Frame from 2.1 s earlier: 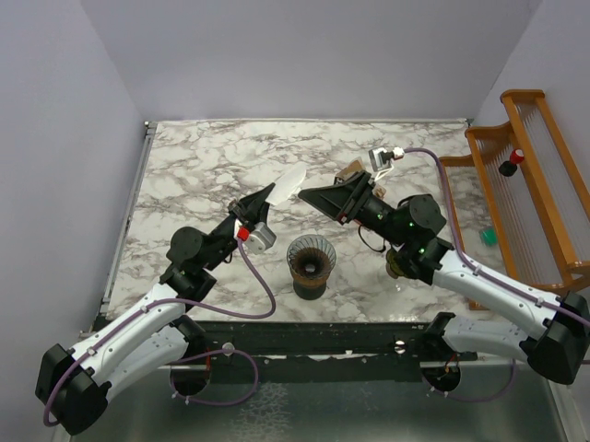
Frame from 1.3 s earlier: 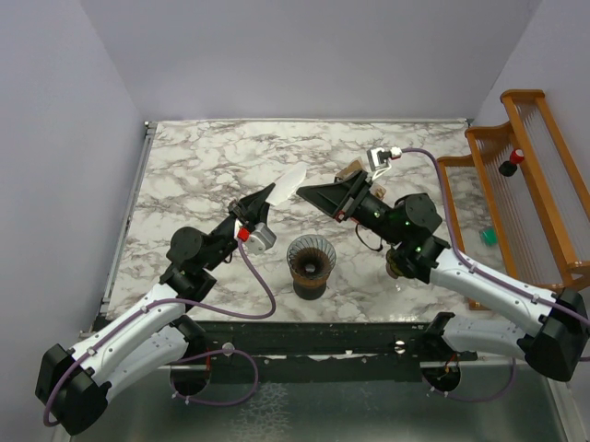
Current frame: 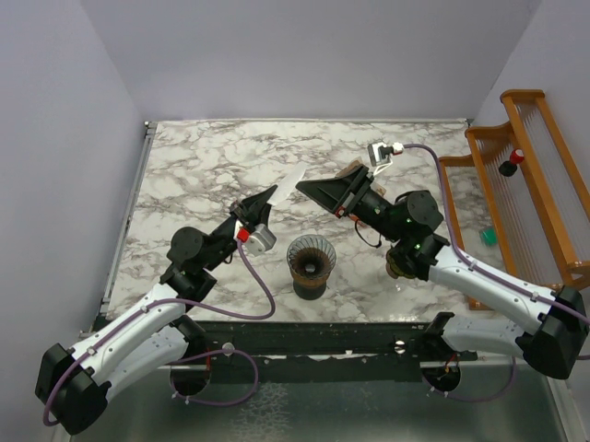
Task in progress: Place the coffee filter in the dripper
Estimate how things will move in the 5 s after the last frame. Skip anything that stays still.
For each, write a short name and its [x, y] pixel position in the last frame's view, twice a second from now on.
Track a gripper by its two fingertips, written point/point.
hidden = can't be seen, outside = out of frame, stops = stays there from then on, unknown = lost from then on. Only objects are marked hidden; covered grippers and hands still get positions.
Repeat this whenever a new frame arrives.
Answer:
white paper coffee filter: [287, 184] [286, 185] [284, 185] [299, 182] [313, 179] [299, 186] [284, 192] [300, 208] [315, 220] [320, 222] [322, 223]
robot's left gripper: [279, 186]/[279, 186] [279, 186]/[279, 186] [279, 186]/[279, 186] [280, 186]/[287, 194] [283, 190]/[292, 204] [284, 197]/[291, 209] [282, 194]/[291, 205] [274, 183]/[285, 190] [265, 183]/[282, 192] [272, 186]/[295, 193] [292, 194]/[313, 200]
robot's right gripper: [298, 183]/[297, 184] [296, 184]/[296, 184] [295, 184]/[295, 184] [302, 184]/[302, 184] [313, 184]/[313, 184] [306, 193]/[306, 193] [296, 203]/[296, 203] [292, 209]/[292, 209] [313, 200]/[317, 196] [329, 205]/[353, 194] [335, 203]/[363, 196]

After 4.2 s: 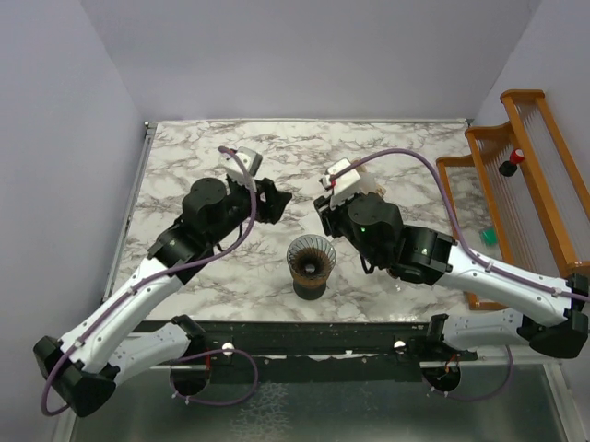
white paper coffee filter: [319, 222] [321, 222] [323, 223] [323, 223] [323, 223] [323, 223] [323, 223] [323, 223] [323, 223] [318, 225] [309, 229]
robot's left gripper: [270, 184]/[290, 192] [281, 186]/[304, 193] [294, 203]/[315, 207] [297, 211]/[319, 214] [302, 215]/[324, 217] [305, 215]/[324, 218] [307, 215]/[320, 218] [307, 215]/[314, 218] [308, 217]/[309, 217] [309, 215]/[309, 215] [298, 224]/[298, 224]
robot's right gripper: [317, 203]/[330, 195] [340, 200]/[368, 191] [333, 204]/[361, 199] [329, 199]/[356, 199] [333, 202]/[360, 202] stops

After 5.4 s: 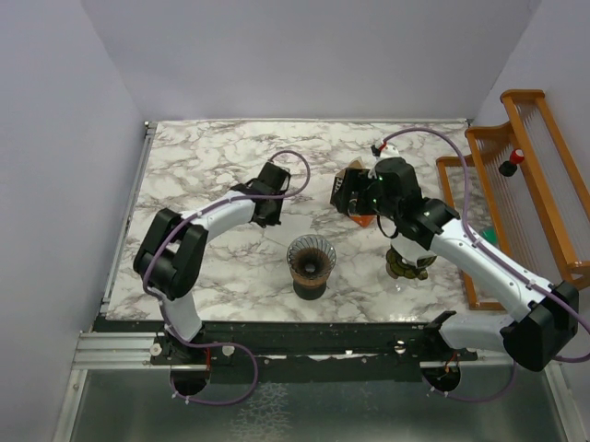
white paper coffee filter: [289, 229] [285, 229] [282, 229] [282, 229] [282, 229] [282, 229] [282, 229] [278, 231] hidden hidden [320, 199]
robot's left gripper: [272, 221]/[272, 221] [261, 207]/[261, 207] [256, 218]/[279, 221] [262, 233]/[290, 237] [266, 230]/[295, 235] [269, 229]/[295, 233] [278, 228]/[285, 229] [276, 230]/[276, 230] [280, 196]/[280, 196] [303, 199]/[303, 199] [315, 215]/[315, 215]
robot's right gripper: [334, 197]/[361, 197] [329, 192]/[355, 190] [327, 191]/[353, 188] [328, 193]/[354, 190] [329, 196]/[356, 193] [330, 196]/[357, 192] [330, 196]/[357, 192] [332, 195]/[359, 192] [332, 193]/[359, 188] [329, 193]/[348, 178] [329, 202]/[337, 186]

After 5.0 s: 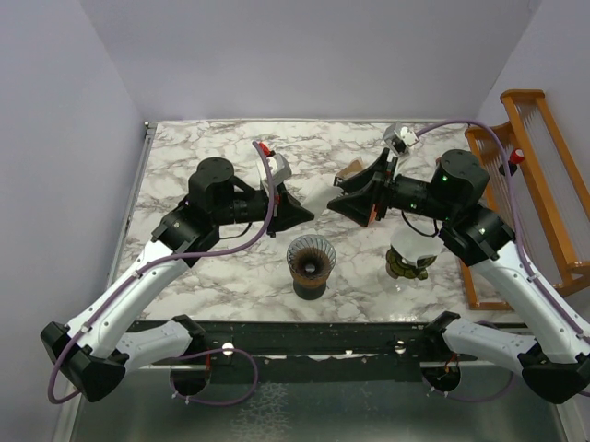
white paper coffee filter: [320, 199] [320, 203] [317, 204] [315, 195] [307, 192] [299, 191] [292, 193] [297, 196] [299, 207] [288, 202] [278, 194]
robot's left gripper: [315, 215]/[315, 215] [317, 217]/[317, 217] [306, 200]/[320, 227] [282, 205]/[303, 221] [289, 203]/[294, 227] [296, 190]/[295, 221] [301, 193]/[300, 213] [303, 201]/[303, 201] [297, 211]/[297, 211] [281, 195]/[281, 195] [272, 188]/[272, 188]
robot's right gripper: [329, 202]/[337, 186] [329, 203]/[331, 196] [330, 202]/[330, 202] [336, 195]/[336, 195] [337, 189]/[337, 189] [327, 188]/[327, 188] [326, 191]/[326, 191] [330, 196]/[330, 192] [338, 201]/[349, 177] [327, 205]/[339, 192] [297, 216]/[303, 205]

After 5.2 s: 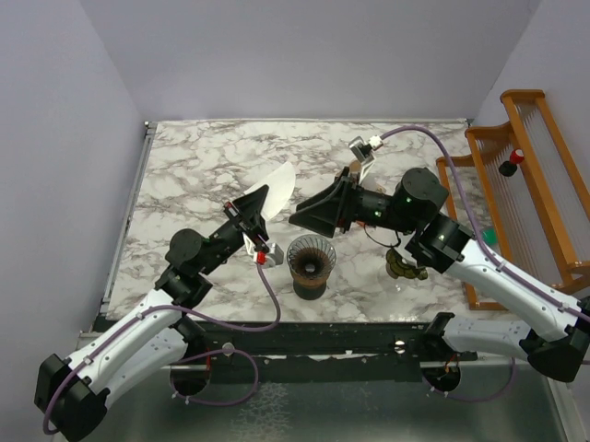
white paper coffee filter: [274, 191] [274, 191] [274, 192] [274, 192] [276, 192] [279, 195] [280, 198] [281, 201] [281, 203] [290, 203] [304, 201]
robot's left gripper: [269, 187]/[269, 187] [268, 188]/[268, 188] [268, 188]/[268, 188] [269, 190]/[269, 190] [271, 191]/[271, 191] [274, 194]/[274, 194] [277, 197]/[277, 197] [277, 198]/[277, 198] [278, 199]/[278, 199] [270, 196]/[278, 208] [272, 207]/[280, 225]
robot's right gripper: [291, 215]/[297, 206] [284, 212]/[290, 205] [278, 214]/[285, 206] [278, 210]/[285, 203] [277, 211]/[284, 204] [275, 210]/[283, 202] [269, 211]/[279, 203] [273, 199]/[287, 194] [285, 195]/[287, 194] [299, 192]/[299, 192] [318, 183]/[318, 183]

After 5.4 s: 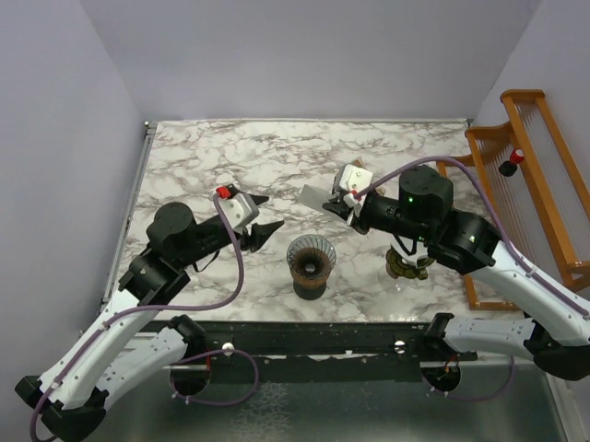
white paper coffee filter: [316, 199] [312, 215] [307, 230] [303, 236] [305, 234] [305, 232] [307, 228] [311, 233] [314, 242] [313, 250] [313, 254]
robot's left gripper: [271, 200]/[284, 221] [269, 187]/[284, 212] [291, 205]/[302, 224] [286, 216]/[297, 232] [290, 223]/[300, 237] [287, 221]/[298, 234] [292, 227]/[303, 238] [302, 235]/[302, 235] [304, 237]/[304, 237] [305, 249]/[305, 249] [293, 244]/[303, 254]
robot's right gripper: [323, 204]/[323, 204] [322, 224]/[322, 224] [303, 239]/[303, 239] [303, 239]/[303, 239] [301, 238]/[301, 238] [301, 238]/[301, 238] [301, 240]/[301, 240] [309, 247]/[309, 247] [325, 263]/[325, 263] [329, 271]/[329, 271] [325, 274]/[325, 274]

